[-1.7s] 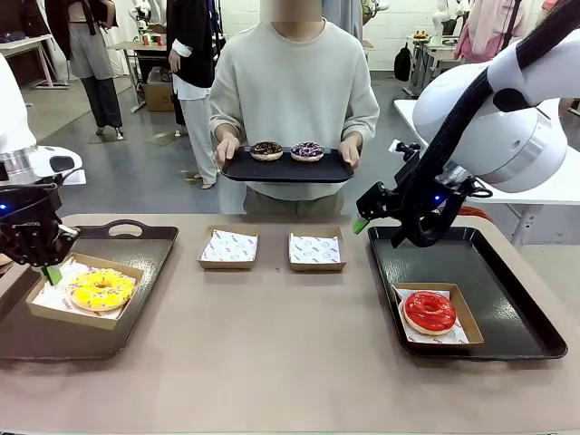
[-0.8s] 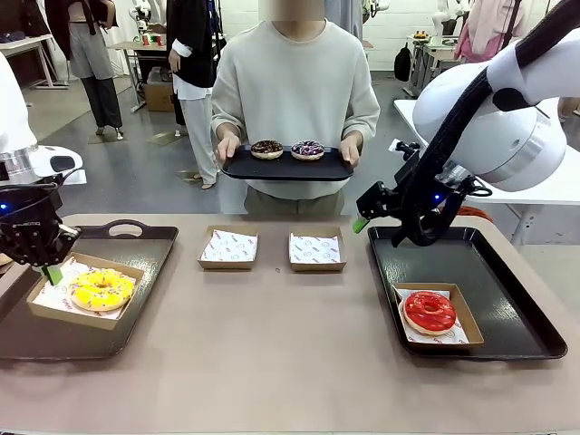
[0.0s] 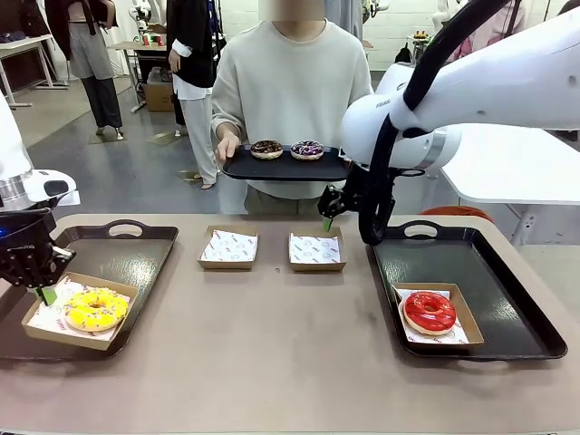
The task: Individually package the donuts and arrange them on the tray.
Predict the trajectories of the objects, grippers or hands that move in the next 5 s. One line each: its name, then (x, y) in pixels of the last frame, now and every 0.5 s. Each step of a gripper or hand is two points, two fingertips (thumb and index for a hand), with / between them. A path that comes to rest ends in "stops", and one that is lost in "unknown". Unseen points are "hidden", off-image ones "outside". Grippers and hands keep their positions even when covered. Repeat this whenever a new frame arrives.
paper-lined cardboard box: (81, 311) (81, 312) (84, 312) (87, 310) (88, 311) (89, 313) (90, 314) (89, 317) stops
paper-lined cardboard box: (316, 249) (316, 249) (316, 249) (316, 249) (316, 249) (316, 249) (316, 249) (315, 249) (315, 249) (318, 226) (320, 201)
robot's left gripper: (50, 302)/(49, 302) (50, 304)/(50, 304) (52, 303)/(51, 303) (58, 302)/(58, 302) (58, 303)/(58, 303) (59, 305)/(59, 305) (77, 301)/(42, 303) (81, 301)/(37, 304) (83, 299)/(34, 302) (70, 281)/(29, 294) outside
robot's right gripper: (363, 235)/(326, 230) (361, 232)/(325, 227) (362, 234)/(325, 229) (359, 249)/(323, 243) (357, 249)/(322, 245) (357, 249)/(322, 245) (352, 253)/(327, 250) (343, 255)/(337, 254) (340, 254)/(339, 254) (343, 229)/(343, 229) (348, 199)/(348, 199)

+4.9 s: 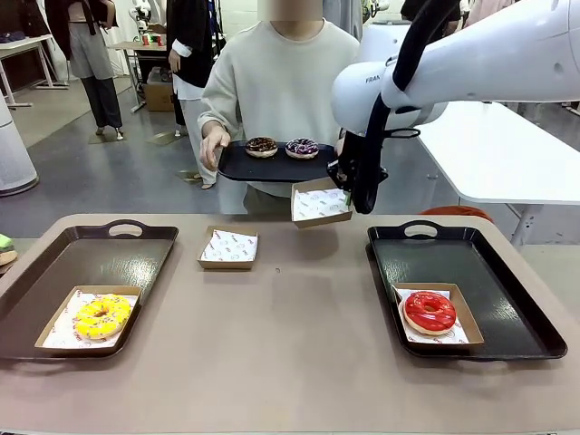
paper-lined cardboard box: (321, 202) (317, 198) (313, 193) (311, 190) (311, 193) (311, 193) (312, 193) (314, 194) (374, 169) (430, 205) (432, 215)
purple drizzled donut: (302, 149) (298, 144) (294, 140) (293, 159) (307, 191) (307, 191) (308, 192) (309, 193) (367, 169) (420, 205) (423, 215)
chocolate sprinkled donut: (261, 147) (261, 149) (261, 152) (260, 155) (264, 160) (259, 160) (252, 161) (246, 162) (248, 161) (256, 155) (261, 153)
small black serving tray: (283, 161) (283, 163) (283, 165) (284, 169) (286, 171) (281, 175) (273, 176) (266, 177) (269, 175) (279, 169) (283, 167)
hand on the left: (224, 146)/(214, 168) (248, 145)/(248, 159) (272, 144)/(282, 150) (278, 166)/(297, 166) (290, 207)/(304, 204) (229, 171)/(243, 169) (219, 170)/(222, 172) (208, 169)/(200, 175) (211, 168)/(203, 175) (220, 162)/(214, 167) (225, 160)/(219, 166)
hand on the right: (340, 156)/(346, 164) outside outside outside outside outside outside (326, 169)/(333, 177) (330, 170)/(337, 175) (337, 164)/(344, 169) (341, 163)/(348, 168)
robot's left gripper: (2, 249)/outside outside outside outside outside outside outside outside (18, 179)/outside (100, 178)/(66, 203) (152, 210)/(114, 223)
robot's right gripper: (349, 203)/(348, 203) (343, 189)/(342, 189) (339, 190)/(338, 190) (338, 189)/(338, 189) (338, 189)/(338, 189) (338, 189)/(338, 189) (338, 189)/(338, 189) (342, 189)/(342, 189) (403, 170)/(402, 170) (458, 207)/(458, 207) (459, 221)/(459, 221)

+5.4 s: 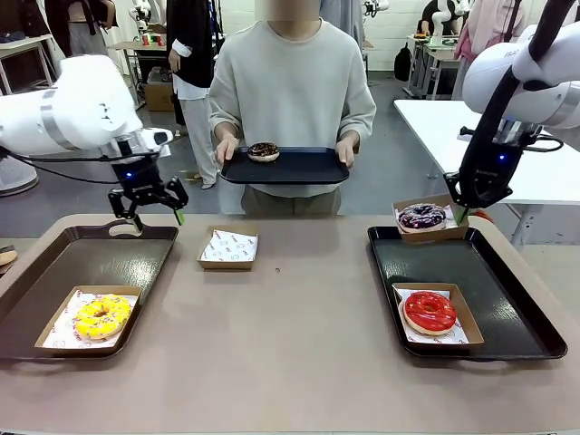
paper-lined cardboard box: (430, 218) (430, 217) (430, 217) (430, 217) (429, 223) (428, 237) (438, 247) (438, 252) (438, 252) (439, 258) (439, 258)
purple drizzled donut: (422, 218) (421, 217) (421, 217) (421, 217) (420, 223) (420, 238) (430, 248) (430, 253) (430, 253) (431, 259) (431, 259)
robot's left gripper: (181, 224)/(143, 231) (215, 238)/(178, 238) (221, 239)/(185, 239) (221, 239)/(185, 239) (221, 241)/(185, 241) (222, 246)/(186, 246) (223, 243)/(188, 243) (222, 245)/(187, 245) (222, 248)/(187, 247) (210, 249)/(202, 249) (212, 247)/(202, 247)
robot's right gripper: (459, 221)/(458, 221) (459, 220)/(458, 220) (459, 220)/(458, 220) (459, 220)/(458, 220) (456, 226)/(455, 226) (454, 239)/(454, 239) (465, 248)/(465, 248) (465, 254)/(464, 254) (464, 254)/(463, 254) (478, 255)/(451, 249) (480, 255)/(449, 249)

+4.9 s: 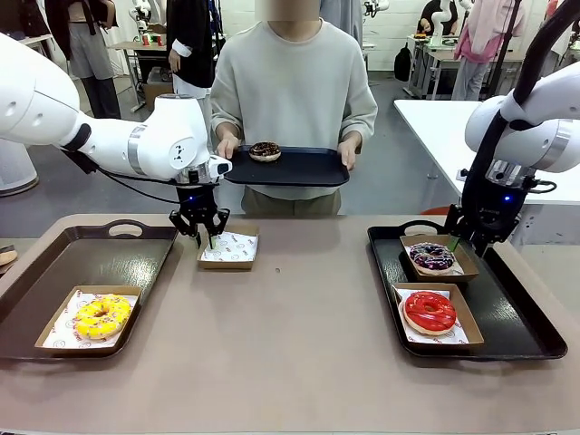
paper-lined cardboard box: (229, 247) (230, 247) (230, 241) (244, 216) (257, 190) (258, 190) (258, 192) (258, 193) (258, 193) (258, 193) (229, 192)
chocolate sprinkled donut: (265, 151) (265, 150) (265, 150) (264, 153) (263, 157) (274, 157) (269, 180) (262, 194) (262, 194) (263, 194) (235, 193)
small black serving tray: (285, 166) (285, 165) (285, 165) (284, 168) (283, 170) (282, 170) (283, 172) (282, 173) (277, 174) (271, 175) (279, 171)
hand on the left: (227, 158)/(222, 165) (227, 156)/(222, 164) (229, 152)/(223, 162) (241, 157)/(246, 164) (253, 162)/(270, 166) (260, 160)/(277, 162) (250, 177)/(264, 180) (236, 184)/(244, 189) (224, 177)/(224, 184) (212, 170)/(205, 179) (220, 166)/(213, 171)
hand on the right: (344, 164)/(351, 169) (344, 163)/(351, 169) (345, 163)/(351, 169) (344, 165)/(350, 170) (343, 167)/(350, 172) (341, 166)/(348, 172) (342, 166)/(348, 172) (340, 167)/(347, 173) (335, 169)/(342, 175) (330, 171)/(336, 177) (338, 167)/(344, 172)
robot's left gripper: (213, 247)/(200, 247) (206, 246)/(206, 246) (206, 235)/(206, 235) (219, 193)/(219, 193) (232, 183)/(231, 183) (233, 183)/(233, 183) (233, 183)/(233, 183) (233, 183)/(233, 183) (233, 183)/(233, 183) (233, 183)/(233, 183) (222, 184)/(221, 184)
robot's right gripper: (481, 254)/(448, 248) (483, 253)/(447, 245) (486, 241)/(453, 224) (561, 231)/(547, 194) outside outside stops

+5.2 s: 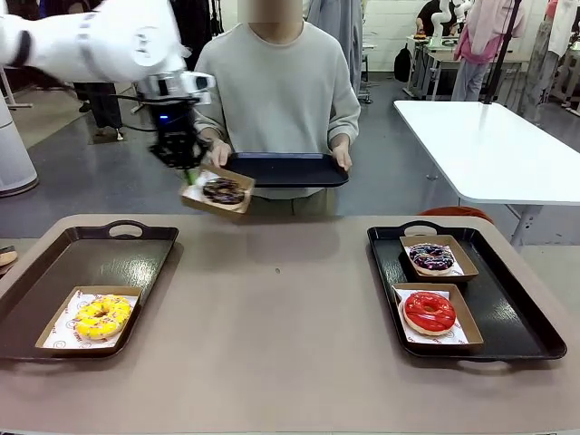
paper-lined cardboard box: (217, 192) (137, 215) (101, 233) (98, 240) (99, 242) (102, 248) (107, 258) stops
chocolate sprinkled donut: (224, 193) (145, 218) (109, 237) (106, 243) (107, 245) (110, 252) (114, 260) stops
small black serving tray: (283, 169) (336, 158) (382, 149) (421, 149) (457, 156) (484, 162) (492, 165) stops
hand on the left: (223, 164)/(217, 168) (286, 160)/(282, 169) (352, 156)/(349, 166) (412, 161)/(409, 169) (468, 171)/(463, 180) (506, 178)/(501, 187) (512, 178)/(509, 187) stops
hand on the right: (342, 165)/(347, 170) (371, 144)/(383, 148) (392, 130)/(407, 132) (410, 130)/(425, 131) (430, 137)/(444, 139) (447, 143)/(461, 145) (455, 146)/(469, 147) stops
robot's left gripper: (192, 183)/(192, 183) (98, 209)/(98, 209) (68, 227)/(67, 227) (69, 230)/(69, 230) (69, 230)/(68, 230) (77, 245)/(77, 245) (86, 247)/(76, 248) (92, 245)/(70, 247) (96, 241)/(61, 243) (93, 230)/(57, 238) (1, 204)/outside

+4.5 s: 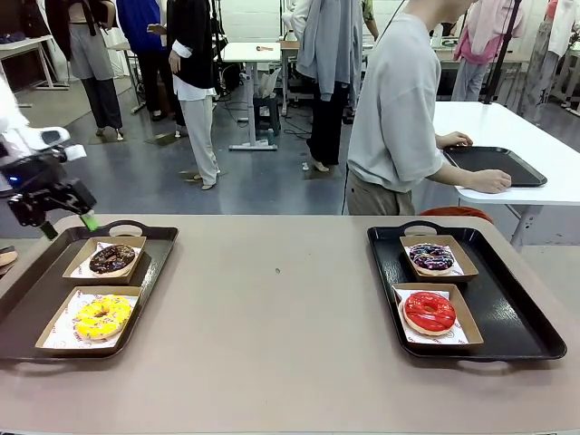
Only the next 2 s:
robot's left gripper: (93, 230)/(57, 238) (1, 204)/outside outside outside outside

